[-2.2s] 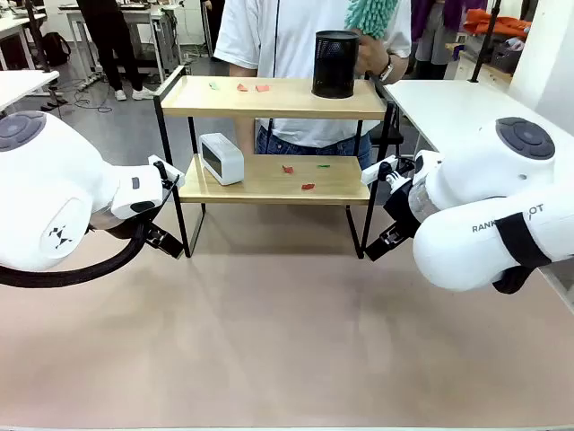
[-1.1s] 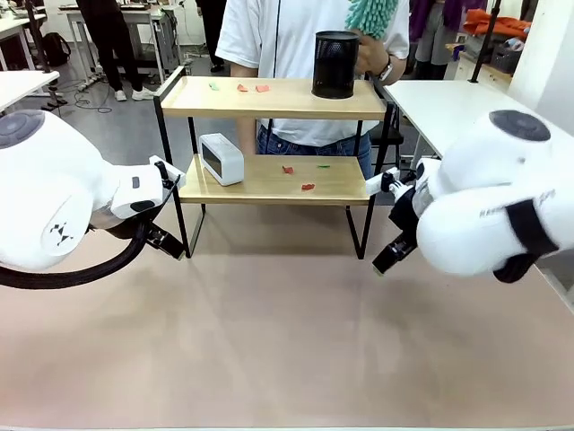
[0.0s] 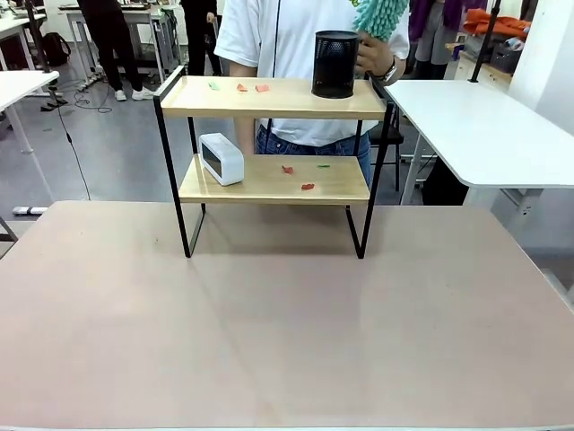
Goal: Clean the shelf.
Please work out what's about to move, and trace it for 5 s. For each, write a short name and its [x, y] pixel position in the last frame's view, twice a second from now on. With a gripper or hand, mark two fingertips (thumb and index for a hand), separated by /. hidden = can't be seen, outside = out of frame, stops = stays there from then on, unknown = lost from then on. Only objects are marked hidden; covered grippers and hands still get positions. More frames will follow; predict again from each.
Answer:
turquoise microfiber duster: [382, 9] [398, 25] [440, 92] [434, 118] [434, 119] [432, 120] [430, 122] stops
hand on the right: [360, 33]/[361, 40] [368, 47]/[367, 56] [386, 101]/[383, 114] [378, 112]/[373, 124] [378, 113]/[373, 124] [378, 113]/[373, 124] [377, 114]/[372, 125] [377, 115]/[371, 126] [377, 115]/[371, 126] [377, 115]/[371, 126] [375, 119]/[371, 130]
robot's right gripper: outside outside outside outside [561, 148]/outside [554, 146]/[569, 86] [477, 145]/[477, 92] [457, 151]/[451, 102] [455, 149]/[449, 105] [446, 145]/[442, 115] [440, 136]/[439, 129]

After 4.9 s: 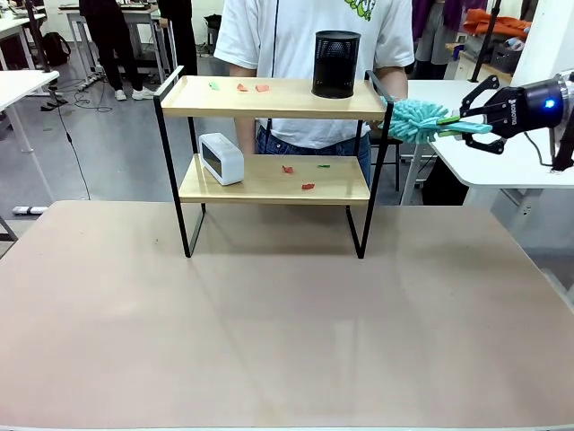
turquoise microfiber duster: [428, 123] [433, 128] [438, 134] [483, 146] [529, 159] [541, 157] [544, 154] [543, 153] [542, 154] [546, 172] [506, 183]
white digital clock: [222, 159] [222, 159] [222, 159] [222, 159] [222, 159] [222, 159] [222, 159] [247, 111] [282, 43] [282, 21] [289, 14]
hand on the left: outside outside outside outside outside [256, 154]/[244, 160] [246, 146]/[213, 149] [253, 102]/[231, 106] [271, 47]/[283, 52] [267, 28]/[285, 19] [273, 20]/[292, 7]
hand on the right: [377, 115]/[371, 126] [369, 134]/[369, 149] [361, 153]/[366, 171] outside outside outside outside outside outside outside outside
robot's right gripper: [440, 138]/[439, 127] [440, 137]/[439, 130] [456, 145]/[454, 139] outside outside outside outside outside outside outside outside

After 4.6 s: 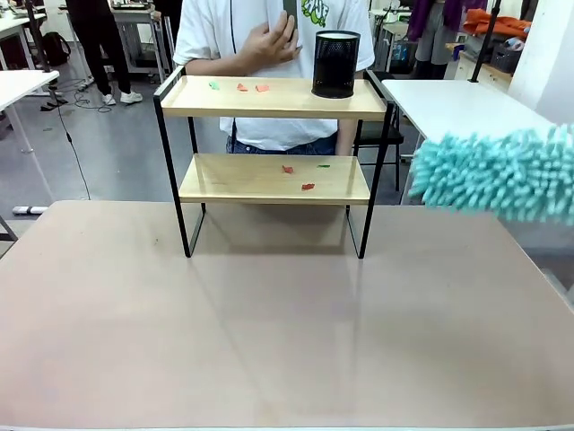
turquoise microfiber duster: [547, 176] [496, 185] [463, 186] [441, 181] [406, 174] [383, 163] [373, 162] [367, 175] [357, 176] [316, 189] [285, 214]
white digital clock: [282, 16] [291, 14] [304, 13] [320, 14] [321, 16] stops
red paper scrap: [288, 169] [288, 169] [288, 169] [288, 169] [288, 169] [288, 169] [288, 169] [288, 169] [288, 169] [266, 173] [203, 224]
red paper scrap: [308, 187] [308, 187] [308, 187] [308, 187] [308, 187] [308, 187] [308, 187] [308, 187] [308, 187] [291, 193] [248, 291]
hand on the left: [266, 24]/[285, 13] [275, 18]/[294, 6] [288, 16]/[307, 3] [304, 16]/[322, 3] [305, 17]/[324, 5] stops
robot's right gripper: outside outside [524, 208]/[520, 209] [511, 207]/[506, 208] [447, 198]/[441, 199] [414, 195]/[407, 195] [402, 192]/[395, 192] [391, 214]/[384, 214] [377, 218]/[370, 218] [341, 233]/[335, 234] [337, 255]/[333, 257]

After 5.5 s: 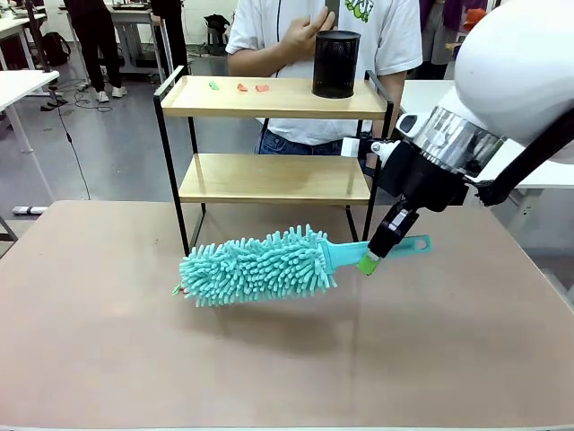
turquoise microfiber duster: [299, 262] [300, 255] [359, 227] [489, 175] [544, 150] [549, 142] [556, 140] [556, 140] [556, 140] [538, 90] [516, 27]
white digital clock: [323, 20] [323, 20] [319, 19] [263, 80] [229, 124] [210, 156] stops
black mesh pen holder: [335, 65] [335, 65] [335, 65] [335, 65] [335, 65] [335, 65] [335, 65] [313, 15] [272, 6] [275, 6] [283, 8]
hand on the left: [307, 20]/[326, 8] [306, 20]/[326, 8] [302, 20]/[322, 8] [271, 90]/[265, 91] [248, 120]/[228, 123] [231, 123]/[205, 121] [316, 36]/[328, 13] [289, 4]/[316, 1] [250, 3]/[274, 1] [255, 2]/[279, 1] [264, 3]/[288, 1]
robot's right gripper: [365, 271]/[363, 273] [368, 266]/[366, 267] [431, 245]/[430, 246] outside outside outside outside outside outside outside [546, 63]/[544, 55]

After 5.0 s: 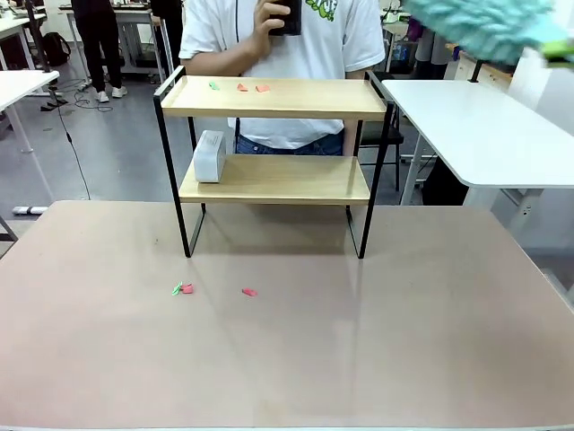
turquoise microfiber duster: [516, 27] [413, 38] [390, 43] [366, 49] [334, 64] [304, 74] [272, 81] [274, 90] [294, 89] [305, 88] [338, 72]
black mesh pen holder: [283, 8] [298, 4] hidden hidden [326, 4] [324, 4] [325, 5] [326, 6] stops
green paper scrap: [213, 86] [213, 86] [213, 86] [213, 86] [213, 86] [213, 86] [204, 92] [189, 108] [190, 129] [253, 286] [255, 286]
orange paper scrap: [242, 88] [242, 88] [242, 88] [242, 88] [242, 88] [239, 88] [223, 98] [215, 174] [239, 329] stops
orange paper scrap: [262, 88] [262, 88] [262, 88] [262, 88] [262, 88] [253, 89] [229, 104] [226, 175] [263, 301] stops
hand on the left: [264, 3]/[288, 1] [283, 2]/[310, 3] [295, 3]/[324, 4] [300, 3]/[330, 3] [302, 2]/[331, 2] stops
robot's right gripper: [546, 63]/[544, 55] [417, 81]/[413, 74] [427, 76]/[424, 71] [389, 73]/[384, 68] [359, 92]/[354, 89] [326, 104]/[321, 101] [297, 106]/[292, 103] [328, 122]/[324, 118] [362, 112]/[359, 108] [373, 119]/[371, 114] [424, 93]/[424, 86]

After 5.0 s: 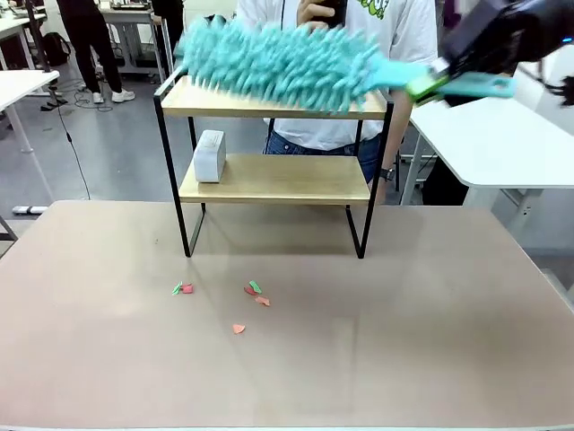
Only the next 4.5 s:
turquoise microfiber duster: [338, 72] [523, 38] [533, 116] [511, 152] [511, 151] [525, 114] [547, 54] [527, 138] [506, 221] [417, 261]
black mesh pen holder: [328, 8] [328, 8] [329, 8] [332, 21] [338, 53] [340, 66] stops
hand on the left: [305, 2]/[331, 1] [305, 2]/[331, 1] [305, 1]/[332, 4] [306, 5]/[329, 6] [312, 16]/[319, 2] outside outside outside outside outside
robot's left gripper: outside outside outside outside outside outside outside [2, 155]/[42, 210] [22, 180]/[56, 231] [104, 205]/[131, 254]
robot's right gripper: [424, 93]/[424, 86] outside outside outside outside outside outside outside outside [558, 258]/[565, 253]

